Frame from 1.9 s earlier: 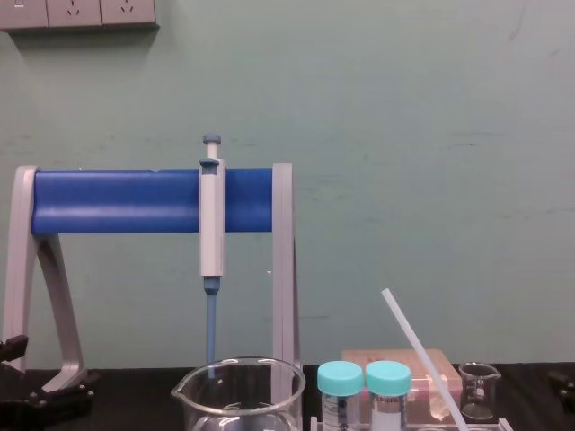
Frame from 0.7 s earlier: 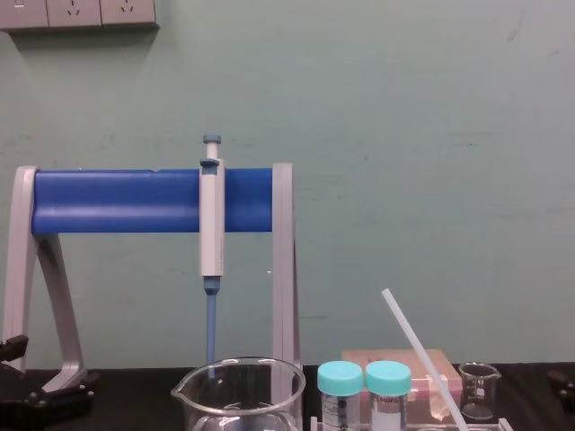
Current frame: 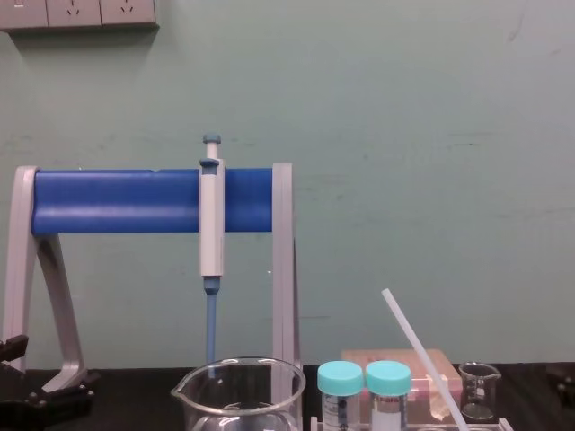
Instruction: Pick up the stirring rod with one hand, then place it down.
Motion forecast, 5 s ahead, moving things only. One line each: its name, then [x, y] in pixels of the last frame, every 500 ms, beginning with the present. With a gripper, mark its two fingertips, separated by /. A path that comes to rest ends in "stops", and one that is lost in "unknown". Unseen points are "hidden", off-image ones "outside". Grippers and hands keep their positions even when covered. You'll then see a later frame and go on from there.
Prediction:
right gripper: [551, 380]/[573, 356] [505, 297]/[565, 274] [449, 290]/[503, 273] [409, 300]/[459, 278] [385, 311]/[433, 286] [382, 324]/[429, 297] [387, 337]/[434, 310] [388, 344]/[435, 315] [391, 341]/[431, 317] [403, 333]/[420, 321] [404, 322]/[420, 312]

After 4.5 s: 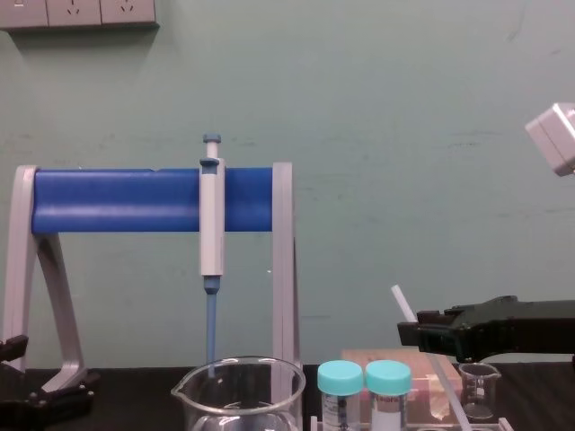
white stirring rod: [451, 394] [449, 386] [447, 377] [450, 369] [459, 363] [459, 323] [483, 198] [503, 188] [516, 183] stops
right gripper: [403, 333]/[420, 321] [404, 322]/[420, 312] [405, 310]/[420, 304] [411, 301]/[425, 296] [424, 295]/[438, 290] [429, 251]/[445, 247] [462, 124]/[480, 123] [482, 113]/[501, 112] [494, 106]/[514, 106] stops

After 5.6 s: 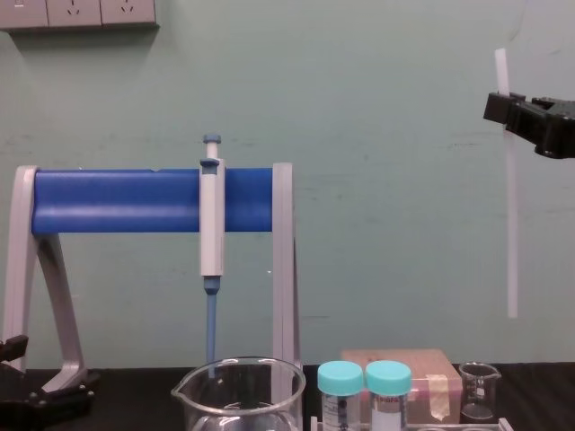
white stirring rod: [511, 183] [508, 187] [508, 189] [509, 189] [510, 189] [508, 212] [496, 275] [486, 304] [475, 311] [467, 326] [465, 355]
right gripper: [490, 106]/[509, 106] [484, 110]/[504, 110] [484, 112]/[504, 111] [486, 113]/[506, 112] [488, 111]/[507, 110] [484, 132]/[503, 132] [470, 196]/[488, 195] [458, 225]/[477, 222] [447, 233]/[465, 231] [439, 248]/[456, 246] [437, 281]/[454, 279]

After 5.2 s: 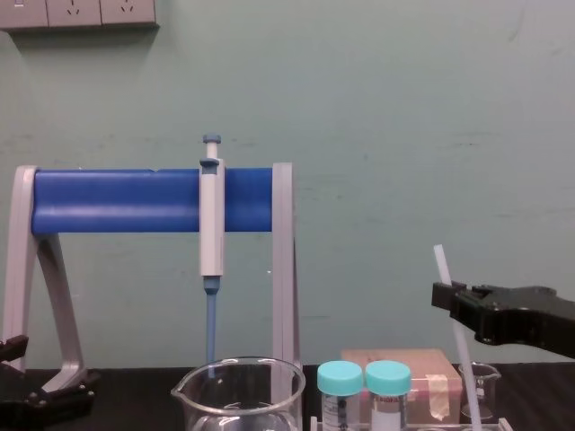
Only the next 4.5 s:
white stirring rod: [464, 366] [466, 380] [470, 384] [462, 387] [455, 391] [450, 392] stops
right gripper: [437, 295]/[453, 293] [436, 311]/[452, 308] [437, 316]/[453, 313] [426, 318]/[458, 310] [415, 320]/[463, 306] [436, 291]/[497, 275] [508, 281]/[556, 271] [553, 335]/[573, 326] stops

